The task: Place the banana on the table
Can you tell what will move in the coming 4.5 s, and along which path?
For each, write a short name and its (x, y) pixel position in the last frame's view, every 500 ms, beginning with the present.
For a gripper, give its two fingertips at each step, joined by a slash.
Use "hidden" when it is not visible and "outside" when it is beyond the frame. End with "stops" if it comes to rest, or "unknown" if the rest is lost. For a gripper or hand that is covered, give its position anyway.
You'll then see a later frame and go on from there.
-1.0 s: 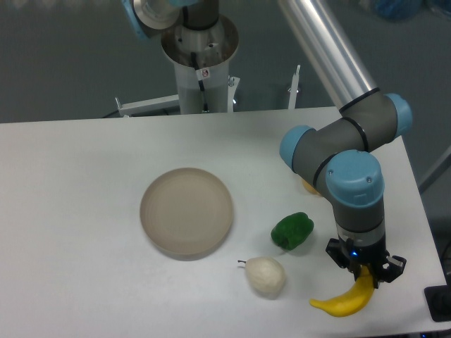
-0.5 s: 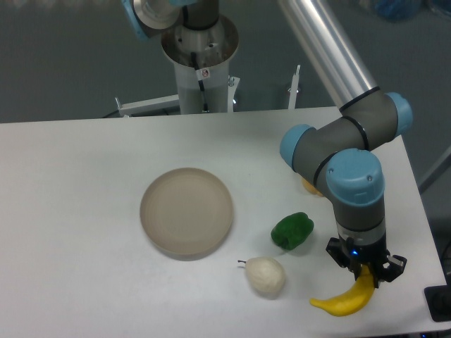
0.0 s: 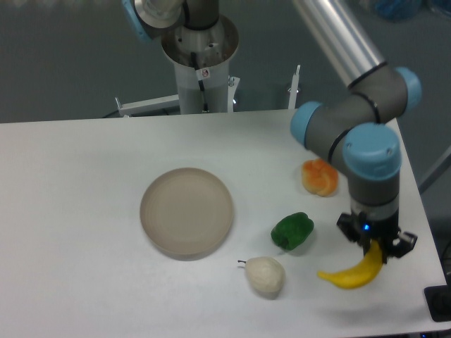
yellow banana: (357, 272) (370, 222) (369, 214) (360, 221) (354, 225) stops
gripper: (385, 261)/(370, 256) (396, 214)/(382, 208) (395, 204)/(382, 198) (378, 211)/(365, 207) (375, 213)/(361, 209) (374, 215)/(360, 210) (373, 215)/(360, 209) (382, 217)/(357, 207) (396, 223)/(357, 209) (402, 243)/(360, 227)

